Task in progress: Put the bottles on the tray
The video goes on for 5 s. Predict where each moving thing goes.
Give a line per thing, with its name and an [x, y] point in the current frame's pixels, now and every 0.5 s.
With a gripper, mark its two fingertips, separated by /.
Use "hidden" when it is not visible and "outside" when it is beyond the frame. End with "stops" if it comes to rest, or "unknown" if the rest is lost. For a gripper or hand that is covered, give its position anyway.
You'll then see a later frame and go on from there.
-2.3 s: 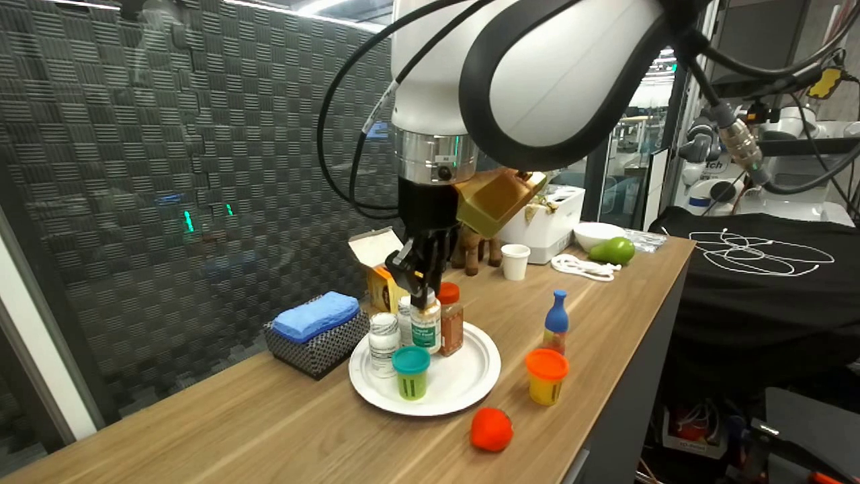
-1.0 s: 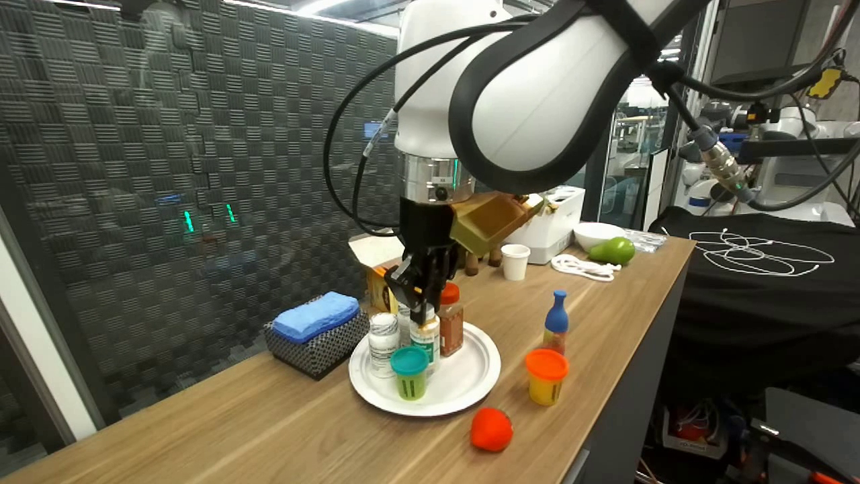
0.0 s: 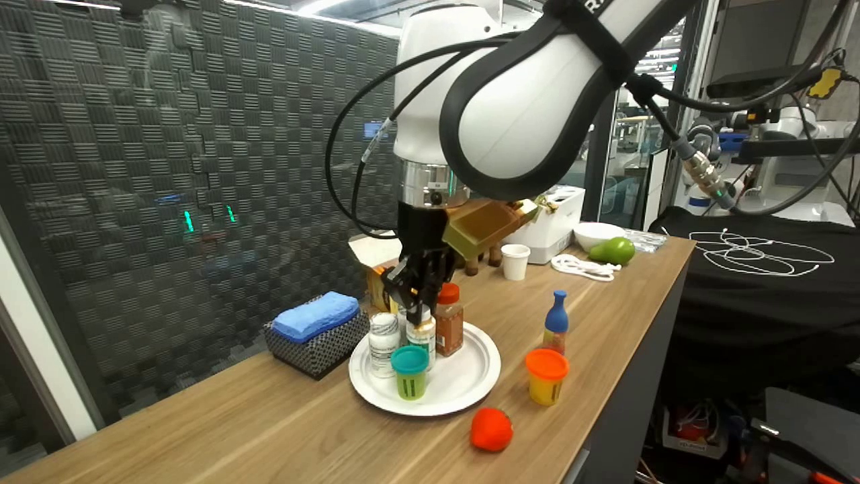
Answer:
yellow tub with orange lid: [546, 376] [546, 376] [546, 376] [546, 376] [546, 376] [546, 376] [546, 376] [546, 376] [546, 376] [543, 374] [528, 367]
gripper: [427, 312]/[415, 321] [428, 306]/[408, 321] [432, 280]/[391, 306] [470, 265]/[429, 290] [552, 304]/[511, 328] [587, 320]/[548, 344] [588, 338]/[554, 366] [576, 345]/[546, 375] [564, 349]/[535, 380] [550, 362]/[534, 382] [538, 346]/[523, 366]

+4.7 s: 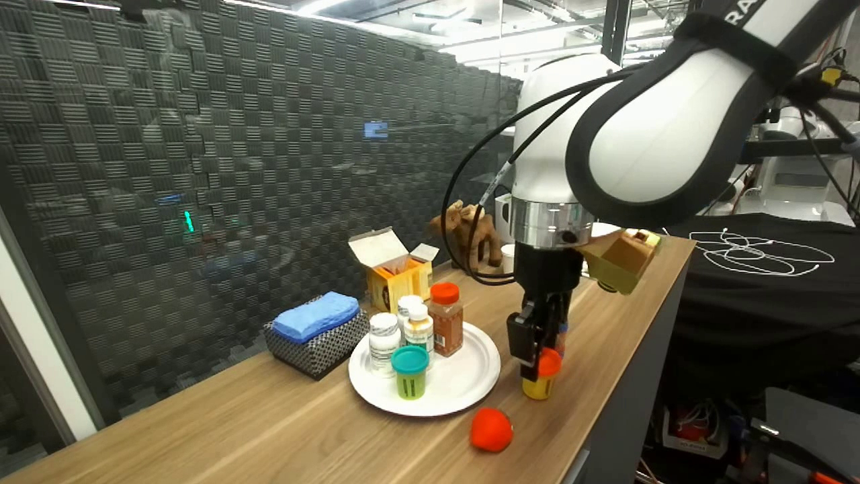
yellow tub with orange lid: [540, 372] [517, 363] [493, 353] [471, 344] [469, 345] [467, 346] stops
gripper: [545, 358]/[530, 378] [525, 333]/[510, 353] [492, 320]/[475, 338] [478, 332]/[461, 349] [478, 340]/[461, 358] [474, 333]/[457, 350] [472, 319]/[444, 345] [474, 284]/[442, 310] [527, 251]/[491, 273] [577, 260]/[537, 276] [585, 271]/[544, 285]

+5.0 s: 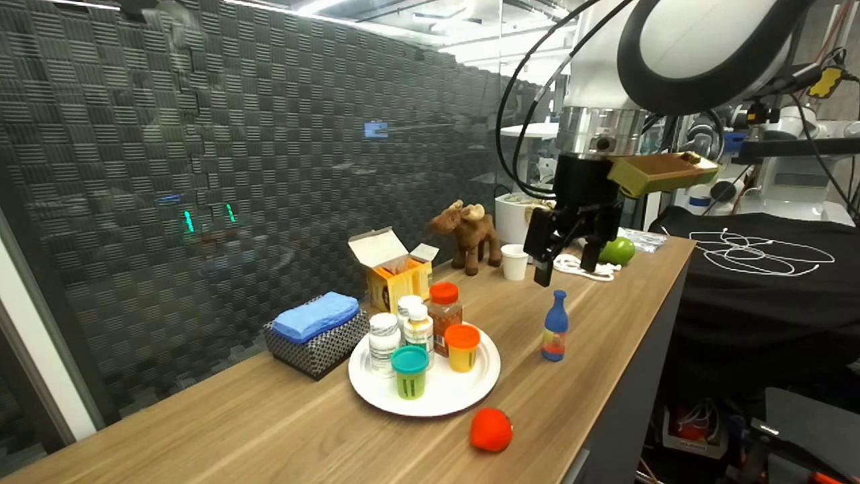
blue toy bottle: [555, 328] [555, 328] [555, 328] [554, 327] [543, 312] [502, 310] [479, 341] [458, 357] [445, 358] [439, 355] [436, 353]
gripper: [585, 271]/[544, 285] [582, 283]/[542, 298] [567, 288]/[540, 298] [561, 298]/[552, 302] [550, 282]/[541, 286] [506, 274]/[497, 278] [487, 305]/[478, 310] [461, 319]/[453, 325] [442, 321]/[434, 327] stops

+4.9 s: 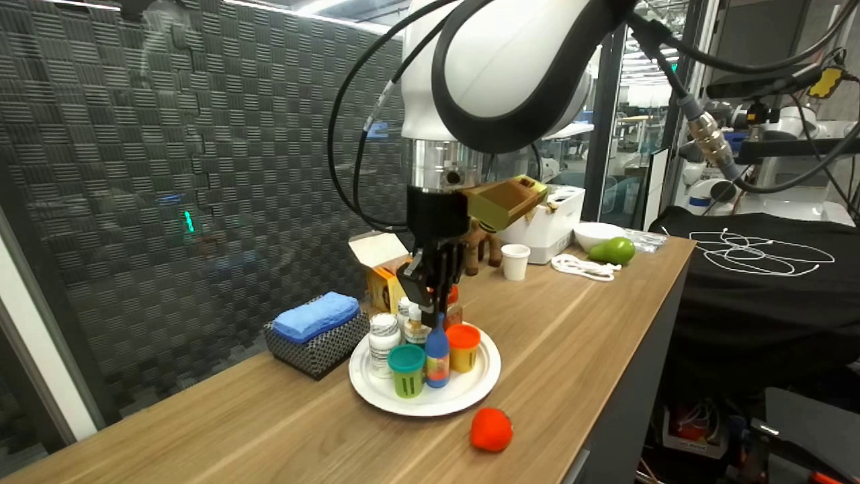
gripper: [438, 318]/[431, 324] [432, 321]/[425, 327] [429, 321]/[422, 328] [435, 315]/[414, 334] [438, 303]/[404, 334] [433, 274]/[395, 305] [495, 299]/[453, 331] [527, 369]/[487, 403] [534, 403]/[497, 443] [521, 416]/[486, 460] [509, 421]/[479, 460]

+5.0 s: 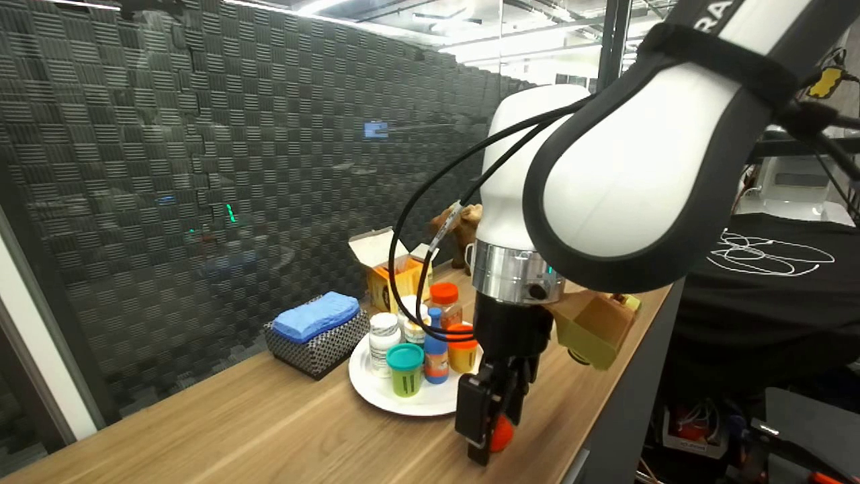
red toy strawberry: [492, 430] [470, 425] [460, 430] [461, 432] [462, 432] [464, 433] [462, 428] [454, 408] [466, 387] [470, 392] [464, 389]
gripper: [509, 421]/[479, 460] [502, 441]/[493, 456] [502, 437]/[494, 453] [503, 407]/[482, 457] [489, 397]/[465, 455] [470, 405]/[449, 461] [453, 413]/[442, 444] [443, 394]/[431, 424] [458, 373]/[451, 402] [459, 384]/[457, 417] [451, 374]/[451, 409]

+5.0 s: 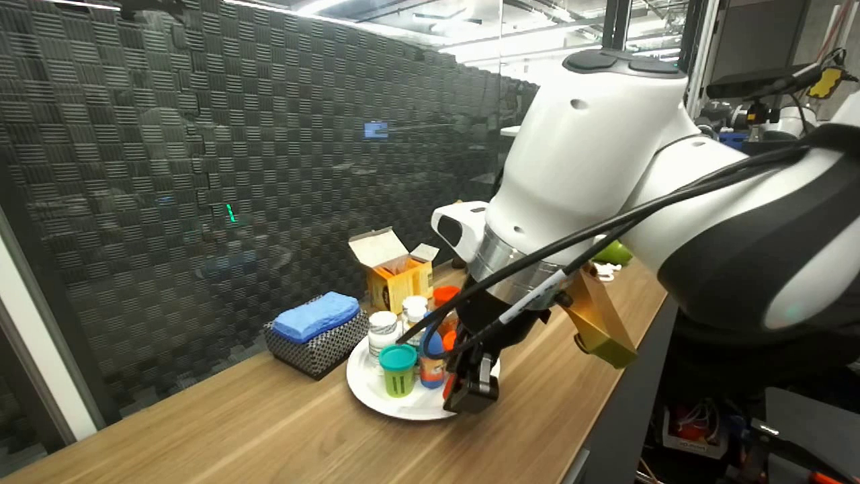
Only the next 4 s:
red toy strawberry: [464, 389] [469, 394] [467, 371] [463, 355] [456, 372] [454, 380] stops
gripper: [451, 374]/[451, 409] [454, 384]/[456, 421] [454, 345]/[450, 377] [455, 336]/[449, 366] [457, 331]/[450, 375] [456, 317]/[444, 375] [500, 364]/[485, 421] [513, 361]/[482, 404] [510, 246]/[468, 268]

